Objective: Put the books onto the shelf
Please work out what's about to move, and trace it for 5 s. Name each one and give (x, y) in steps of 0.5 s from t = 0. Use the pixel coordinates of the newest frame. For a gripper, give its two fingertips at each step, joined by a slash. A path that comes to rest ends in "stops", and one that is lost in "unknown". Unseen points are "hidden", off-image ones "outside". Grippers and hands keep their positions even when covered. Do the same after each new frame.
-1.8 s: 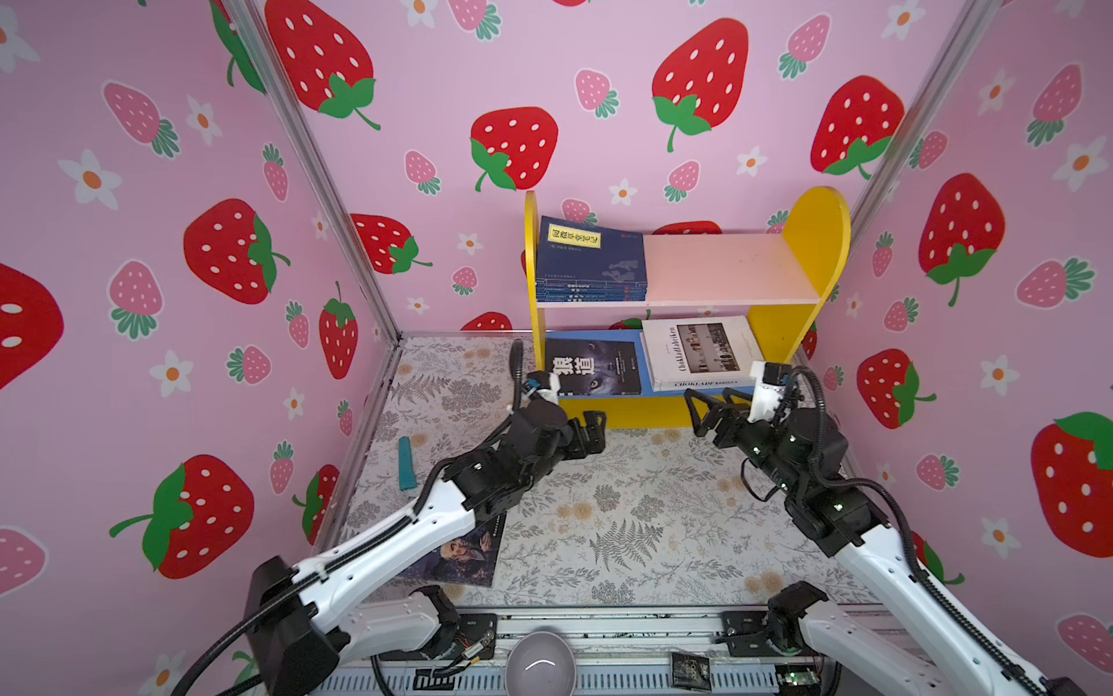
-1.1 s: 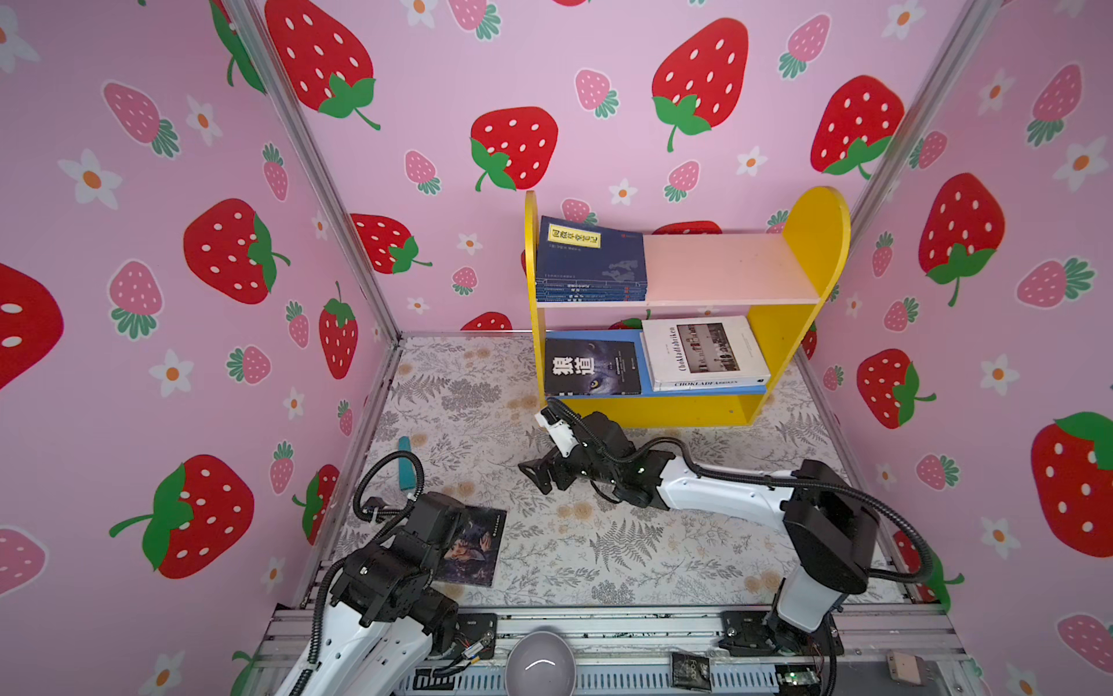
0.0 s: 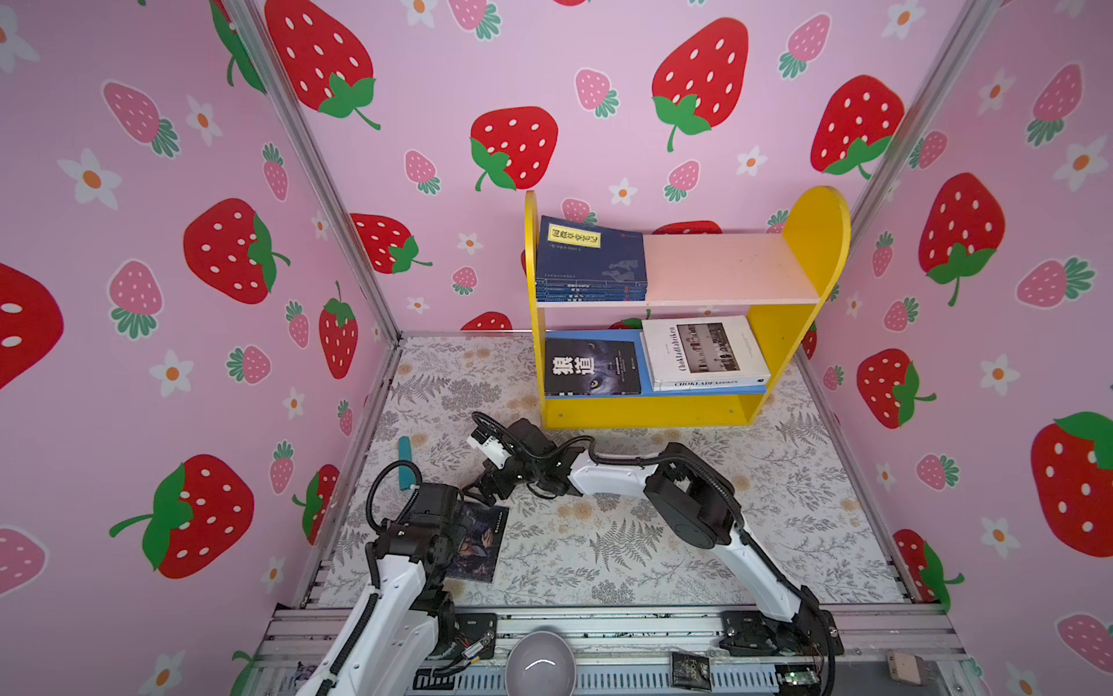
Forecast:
dark purple portrait book: (457, 539) (473, 505) (478, 485) (475, 458) (470, 424) (465, 390) (556, 326) (653, 275) (704, 282) (708, 284) (706, 292)
robot's left gripper: (435, 576)/(457, 530) (453, 532)/(473, 492) (462, 513)/(474, 478) (477, 501)/(484, 480) (479, 499)/(481, 495) (469, 441)/(471, 437) (450, 322)/(451, 321) (640, 322)/(643, 324) (679, 322)/(683, 323) (682, 326)/(686, 327) (681, 337)/(684, 337)
robot's right gripper: (462, 492)/(482, 467) (476, 488)/(495, 468) (486, 464)/(495, 458) (487, 464)/(495, 458) (490, 467)/(505, 455) (563, 384)/(599, 362) (722, 395)/(733, 370) (641, 421)/(629, 399) (683, 399)/(676, 375) (699, 374)/(694, 358) (712, 361)/(710, 357)

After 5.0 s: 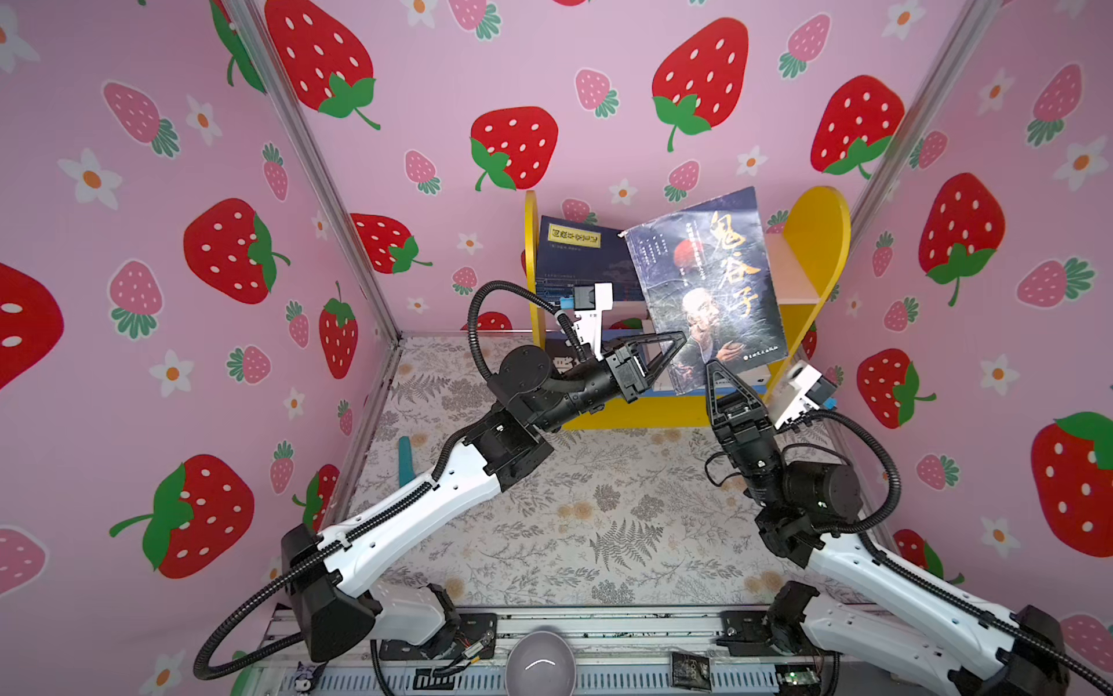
dark purple portrait book: (706, 292) (721, 287) (689, 310) (676, 315) (643, 385) (623, 369) (613, 359) (607, 353) (604, 354) (599, 356) (593, 360)
robot's left gripper: (681, 337)/(684, 337) (643, 330)/(662, 336) (634, 327)/(650, 333) (625, 318)/(626, 318) (607, 410)/(609, 409) (596, 384)/(599, 382) (592, 368)/(595, 365) (585, 357)/(587, 354) (585, 360)/(587, 357) (549, 379)/(568, 359) (479, 404)/(504, 381)
robot's right gripper: (712, 361)/(710, 357) (734, 349)/(734, 348) (719, 363)/(718, 362) (711, 365)/(710, 365) (692, 422)/(692, 430) (687, 428)/(689, 443) (668, 408)/(670, 421) (652, 382)/(651, 390) (646, 379)/(645, 383) (641, 377)/(641, 380) (629, 374)/(630, 377)

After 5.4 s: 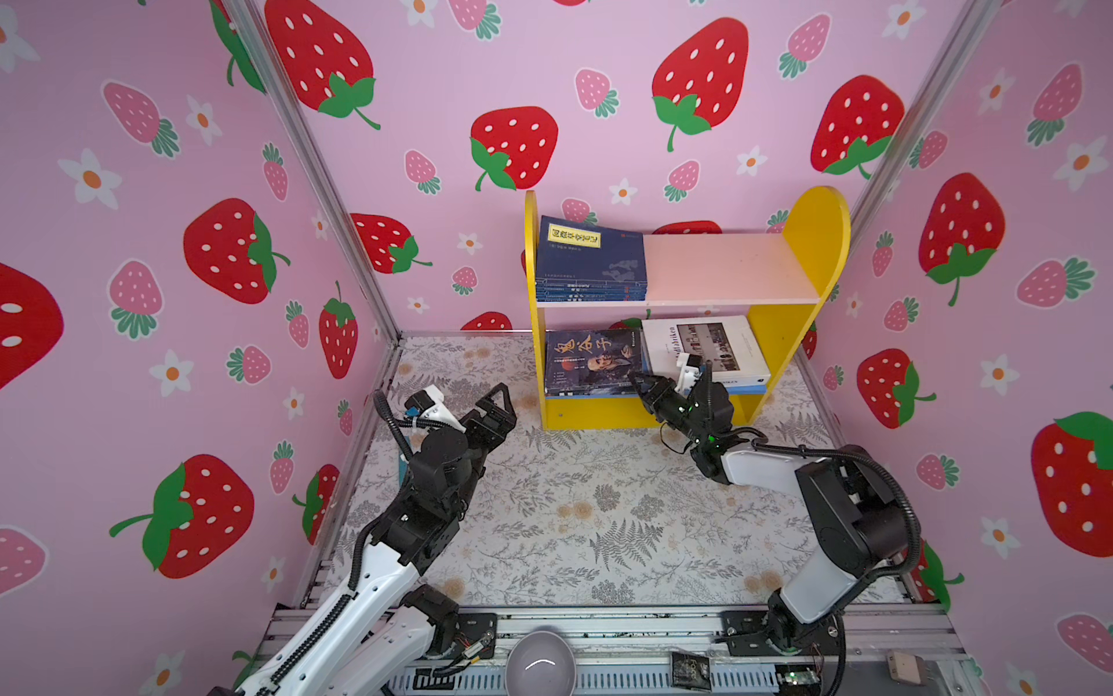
robot's left gripper: (477, 410)/(503, 386) (478, 413)/(505, 389) (477, 416)/(503, 391) (477, 420)/(503, 395) (477, 419)/(502, 394) (476, 422)/(499, 396) (478, 424)/(501, 398) (474, 426)/(499, 399) (446, 418)/(491, 401) (429, 448)/(473, 440) (433, 440)/(474, 433)
robot's right gripper: (630, 374)/(631, 377) (627, 373)/(628, 375) (623, 374)/(625, 380) (615, 371)/(622, 382) (612, 372)/(623, 385) (609, 363)/(626, 384) (614, 366)/(633, 387) (635, 371)/(665, 386) (734, 394)/(784, 408) (764, 445)/(812, 462) (757, 434)/(803, 448)

